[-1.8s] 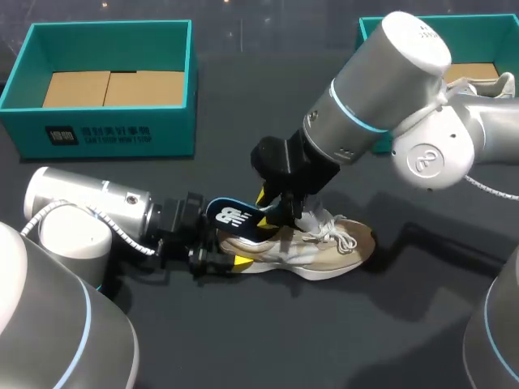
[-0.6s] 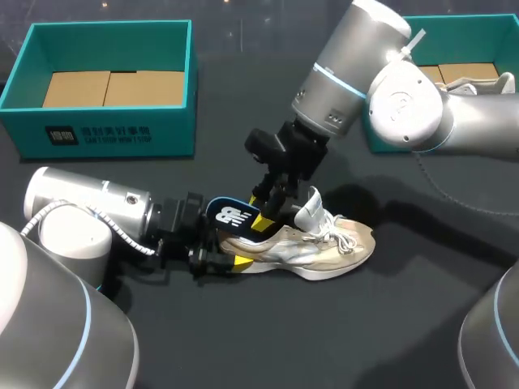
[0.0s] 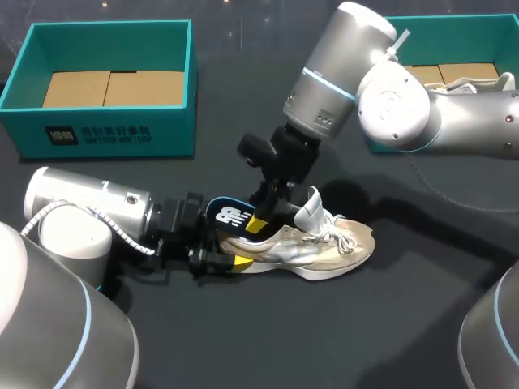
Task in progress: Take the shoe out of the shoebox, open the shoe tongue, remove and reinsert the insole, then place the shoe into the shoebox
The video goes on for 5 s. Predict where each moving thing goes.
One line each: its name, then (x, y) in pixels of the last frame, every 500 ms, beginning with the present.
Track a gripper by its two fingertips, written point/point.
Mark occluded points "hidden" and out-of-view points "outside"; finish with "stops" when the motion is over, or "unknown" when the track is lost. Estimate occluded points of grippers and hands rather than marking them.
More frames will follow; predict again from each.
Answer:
black and blue insole: (273, 231) (255, 220) (240, 211) (236, 177) (250, 157) (268, 143) (294, 152) (310, 175) (320, 189) (329, 200) (343, 212)
robot's right gripper: (249, 234)/(247, 227) (231, 221)/(231, 220) (223, 218)/(223, 217) (202, 167)/(202, 166) (214, 155)/(214, 153) (247, 135)/(247, 133) (272, 133)/(271, 132) (294, 157)/(293, 155) (311, 180)/(310, 178) (315, 183)/(315, 182) (332, 191)/(332, 189)

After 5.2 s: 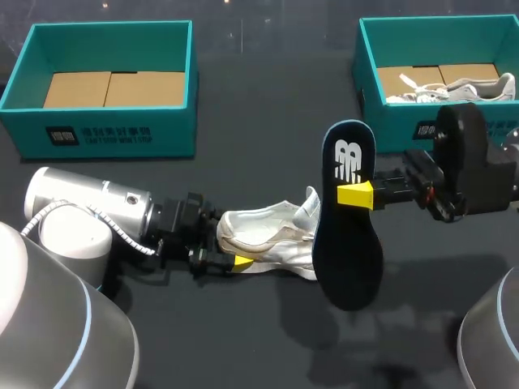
robot's left gripper: (254, 230)/(252, 261) (246, 228)/(243, 264) (233, 226)/(227, 263) (230, 222)/(225, 259) (227, 212)/(224, 250) (232, 212)/(229, 249) (238, 213)/(235, 250) (249, 207)/(244, 244) (259, 189)/(257, 227) (275, 198)/(273, 229) (280, 215)/(279, 232)

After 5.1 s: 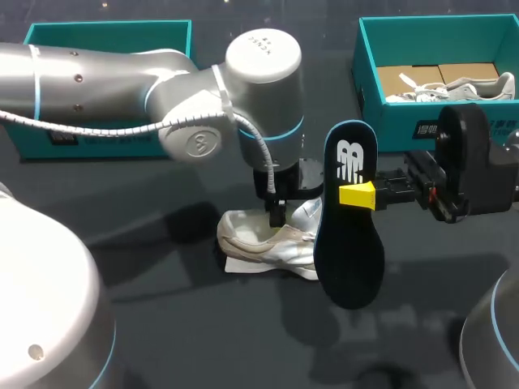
beige sneaker: (296, 241) (295, 241) (279, 234) (264, 227) (262, 229) (258, 236) (260, 246) (268, 250) (273, 252) (278, 254) (281, 255)
robot's left gripper: (279, 218)/(279, 229) (280, 226)/(280, 227) (275, 212)/(274, 213) (266, 205)/(265, 206) (268, 207)/(267, 207) (267, 217)/(265, 217) (273, 227)/(271, 227) (278, 231)/(276, 231) (286, 233)/(284, 233) (292, 237)/(291, 237) (316, 227)/(290, 230)

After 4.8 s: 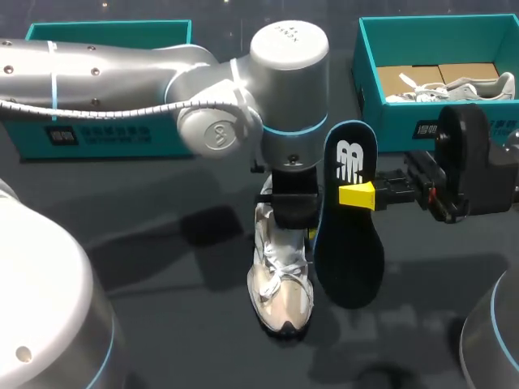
black and blue insole: (349, 216) (349, 216) (349, 216) (349, 216) (349, 216) (349, 216) (352, 213) (367, 200) (358, 181) (353, 160) (349, 139)
robot's left gripper: (306, 236)/(288, 236) (331, 200)/(287, 210) (322, 174)/(279, 195) (343, 133)/(309, 165) (332, 120)/(305, 158) (323, 108)/(304, 143) (314, 94)/(301, 130) (292, 87)/(280, 123) (284, 88)/(272, 125) (284, 88)/(273, 125) (280, 77)/(272, 117)
robot's right gripper: (337, 196)/(336, 195) (337, 196)/(336, 195) (337, 196)/(336, 194) (337, 196)/(336, 195) (337, 196)/(336, 195) (337, 196)/(336, 195) (337, 196)/(337, 194) (360, 167)/(359, 167) (353, 147)/(352, 147) (344, 123)/(343, 124) (341, 99)/(340, 101)

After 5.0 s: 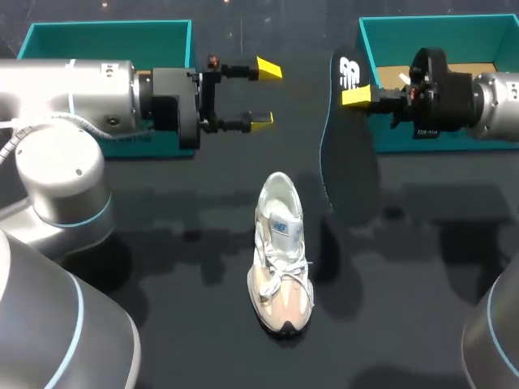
black and blue insole: (349, 139) (343, 127) (335, 124) (325, 123) (317, 121) (315, 121) (311, 121) (299, 125) (284, 127) (271, 124) (275, 118)
robot's left gripper: (280, 77)/(272, 117) (284, 80)/(276, 120) (292, 81)/(284, 122) (301, 86)/(292, 124) (311, 101)/(306, 120) (313, 105)/(310, 117) (315, 111)/(314, 114) (309, 115)/(308, 117) (283, 122)/(282, 125) (268, 120)/(268, 123) (278, 125)/(278, 128)
robot's right gripper: (341, 99)/(340, 101) (336, 92)/(336, 93) (316, 83)/(316, 85) (312, 85)/(311, 87) (305, 86)/(305, 88) (302, 85)/(302, 87) (302, 85)/(302, 88) (312, 83)/(310, 103) (340, 87)/(334, 127) stops

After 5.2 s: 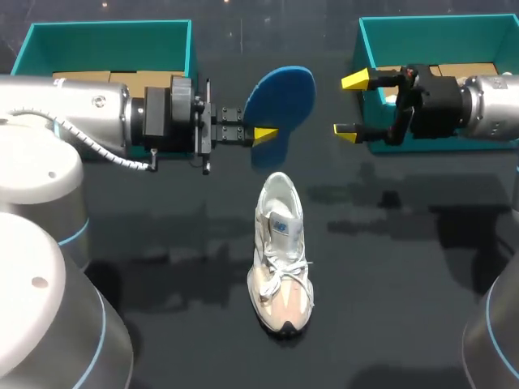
black and blue insole: (278, 115) (270, 117) (263, 115) (265, 124) (281, 129) (288, 130) stops
robot's left gripper: (277, 128)/(277, 131) (270, 128)/(270, 130) (265, 119)/(266, 119) (268, 117)/(269, 116) (282, 116)/(282, 114) (290, 118)/(290, 116) stops
robot's right gripper: (341, 87)/(334, 127) (341, 87)/(334, 127) (341, 87)/(334, 127) (341, 87)/(334, 127) (341, 87)/(334, 127) (341, 82)/(342, 121) (335, 56)/(353, 99) (319, 36)/(358, 73) (286, 35)/(340, 58) (255, 41)/(315, 52) (231, 48)/(291, 53)

